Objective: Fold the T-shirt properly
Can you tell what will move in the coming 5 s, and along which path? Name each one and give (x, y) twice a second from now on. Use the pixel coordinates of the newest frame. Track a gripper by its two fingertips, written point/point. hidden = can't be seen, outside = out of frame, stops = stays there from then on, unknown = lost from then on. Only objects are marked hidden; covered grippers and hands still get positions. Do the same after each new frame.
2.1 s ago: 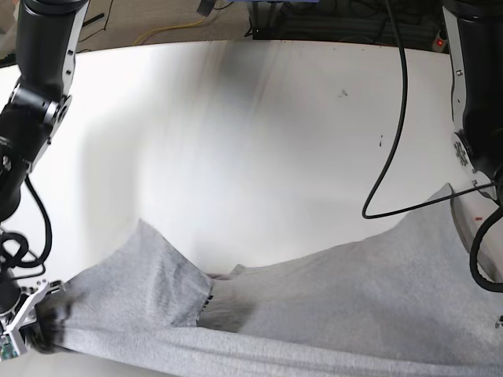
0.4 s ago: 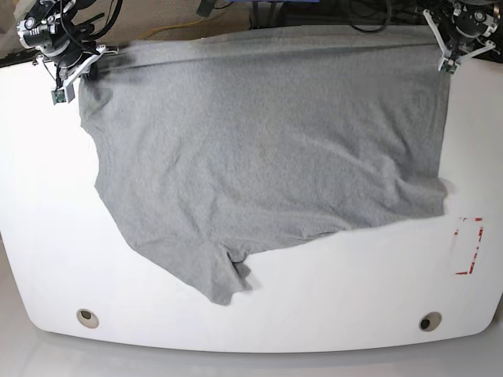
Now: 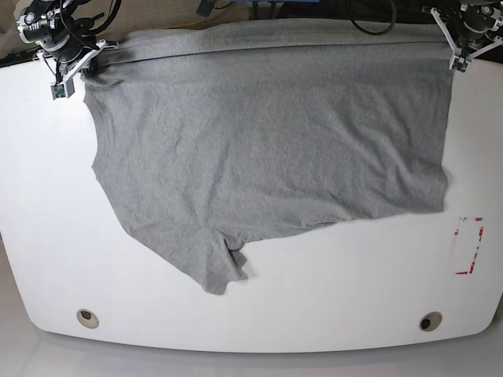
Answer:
grey T-shirt: (257, 137) (255, 152) (252, 163) (251, 163) (251, 163) (251, 163) (251, 163) (252, 166) stops
robot's left gripper: (462, 44)/(461, 44) (473, 92)/(472, 92) (459, 125)/(450, 122) (469, 135)/(449, 128) (468, 133)/(448, 126) (471, 134)/(451, 127) (471, 134)/(452, 127) (476, 136)/(456, 128) (476, 137)/(456, 129) (477, 148)/(457, 140) (478, 141)/(449, 130)
robot's right gripper: (88, 71)/(87, 71) (86, 100)/(85, 100) (99, 123)/(73, 118) (116, 75)/(87, 74) (148, 62)/(120, 62) (163, 65)/(140, 66) (153, 62)/(152, 62) (137, 116)/(136, 116) (138, 160)/(137, 161) (115, 159)/(85, 169) (105, 108)/(74, 115)

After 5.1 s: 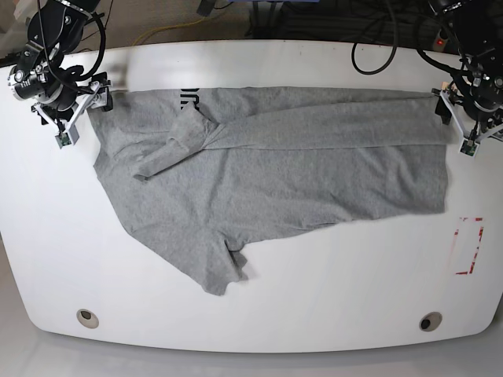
grey T-shirt: (254, 170) (254, 169) (254, 169) (245, 156) (244, 157) (244, 157) (251, 145) (259, 126) stops
robot's left gripper: (478, 138)/(449, 126) (476, 118)/(451, 110) (461, 106)/(458, 105) (474, 80)/(471, 79) (473, 119)/(446, 111) (444, 118)/(430, 114) (450, 85)/(447, 84) (466, 85)/(447, 78) (481, 124)/(459, 115) (489, 167)/(466, 160) (492, 167)/(469, 161)
robot's right gripper: (108, 110)/(78, 115) (111, 103)/(95, 105) (108, 100)/(106, 100) (103, 78)/(100, 78) (104, 84)/(101, 85) (104, 85)/(101, 86) (104, 79)/(101, 79) (113, 76)/(83, 85) (121, 141)/(89, 152) (158, 212)/(132, 220) (177, 210)/(153, 218)

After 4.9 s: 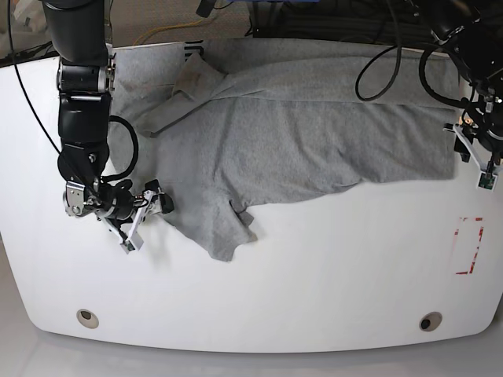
grey T-shirt: (259, 126) (260, 126) (261, 128) (263, 130) (265, 132) (266, 148) (265, 128) (259, 118) (258, 117) (257, 117) (255, 124)
robot's left gripper: (491, 168)/(468, 162) (491, 166)/(466, 160) (471, 183)/(436, 176) (458, 179)/(425, 175) (434, 186)/(432, 185) (450, 202)/(448, 202) (454, 174)/(452, 173) (449, 162)/(440, 159) (482, 182)/(456, 172) (448, 163)/(422, 151) (442, 157)/(418, 149)
robot's right gripper: (170, 210)/(146, 217) (185, 209)/(168, 214) (177, 210)/(176, 210) (177, 204)/(176, 205) (174, 209)/(174, 209) (143, 225)/(142, 226) (132, 163)/(131, 163) (133, 109)/(124, 113) (123, 101)/(94, 110) (154, 130)/(140, 136) (164, 140)/(151, 145)

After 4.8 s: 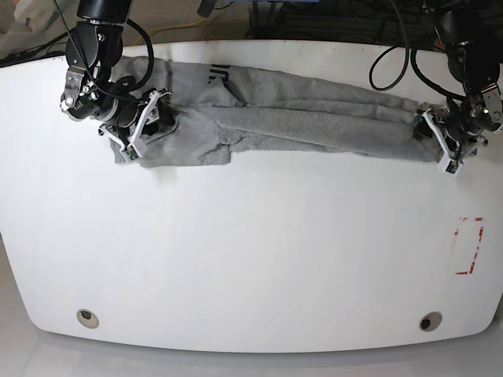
grey T-shirt: (256, 117) (253, 134) (252, 133) (251, 133) (242, 134) (225, 136) (216, 136) (216, 136) (216, 136) (219, 139) (222, 142)
robot's left gripper: (442, 149)/(418, 140) (468, 156)/(441, 152) (466, 140)/(438, 141) (434, 157)/(418, 156) (410, 170)/(405, 168) (307, 176)/(304, 172) (281, 166)/(262, 143) (317, 199)/(289, 174) (375, 177)/(347, 162) (366, 163)/(339, 150) (366, 149)/(339, 137)
robot's right gripper: (167, 124)/(155, 129) (154, 146)/(141, 151) (155, 142)/(142, 148) (155, 143)/(142, 149) (155, 143)/(142, 148) (158, 143)/(145, 148) (159, 143)/(146, 148) (152, 159)/(139, 163) (102, 141)/(75, 135) (148, 126)/(122, 122) (147, 147)/(145, 147)

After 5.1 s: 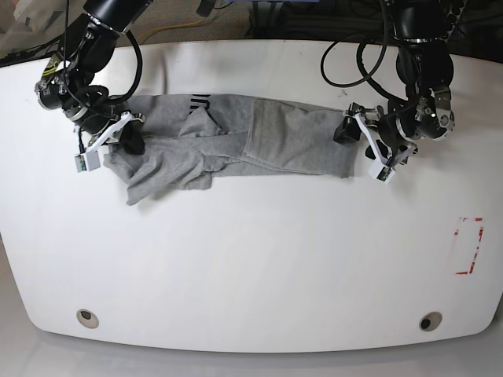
grey T-shirt: (222, 142) (229, 141) (243, 142) (255, 144) (260, 141) (265, 141) (266, 141) (266, 141) (264, 143) (264, 146) (258, 181)
robot's left gripper: (364, 148)/(338, 136) (335, 146)/(308, 136) (324, 146)/(298, 138) (323, 147)/(298, 139) (321, 147)/(296, 139) (377, 158)/(353, 153) (433, 151)/(408, 145) (389, 152)/(362, 131) (297, 153)/(276, 123) (285, 152)/(265, 124) (333, 218)/(310, 189)
robot's right gripper: (138, 151)/(136, 151) (159, 150)/(156, 151) (218, 152)/(216, 153) (256, 155)/(253, 157) (297, 162)/(276, 178) (291, 154)/(270, 174) (262, 148)/(248, 160) (298, 214)/(285, 224) (222, 188)/(212, 194) (207, 166)/(200, 170) (219, 151)/(211, 158)

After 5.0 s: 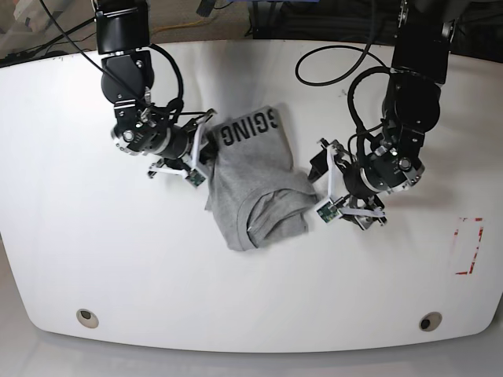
grey T-shirt: (258, 181) (289, 174) (284, 175) (294, 185) (410, 160) (501, 140) stops
robot's left gripper: (333, 218)/(310, 189) (351, 207)/(322, 184) (307, 192)/(272, 176) (335, 183)/(301, 174) (478, 161)/(447, 157) outside/(501, 138) (501, 196)/(465, 183) (423, 158)/(383, 154) (403, 67)/(363, 61) outside outside
robot's right gripper: (219, 151)/(211, 158) (281, 129)/(275, 137) (224, 153)/(216, 159) (208, 163)/(200, 169) (211, 167)/(203, 173) (210, 167)/(202, 174) (183, 184)/(174, 191) (170, 170)/(161, 174) (146, 107)/(136, 109) (138, 23)/(129, 24) outside

